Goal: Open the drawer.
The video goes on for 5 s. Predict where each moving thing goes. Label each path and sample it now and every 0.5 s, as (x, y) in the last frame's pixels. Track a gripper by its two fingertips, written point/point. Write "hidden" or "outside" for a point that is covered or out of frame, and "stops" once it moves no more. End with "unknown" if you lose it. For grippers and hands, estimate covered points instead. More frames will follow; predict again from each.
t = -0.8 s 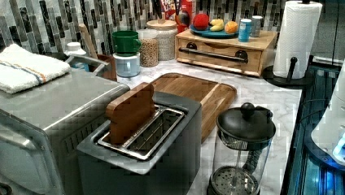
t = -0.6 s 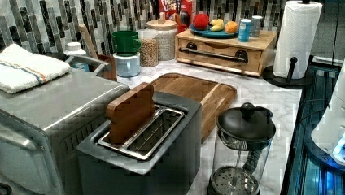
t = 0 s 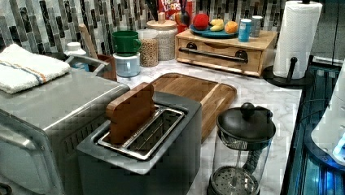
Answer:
robot gripper: (156, 20)/(183, 14) (165, 28)/(183, 22) (183, 29)/(194, 22) (194, 32)/(206, 24) (192, 41)/(204, 32) (192, 53)/(203, 43) (198, 60)/(208, 51) (200, 64)/(211, 54) (200, 67)/(211, 57) (198, 68)/(211, 59) (197, 68)/(211, 59)

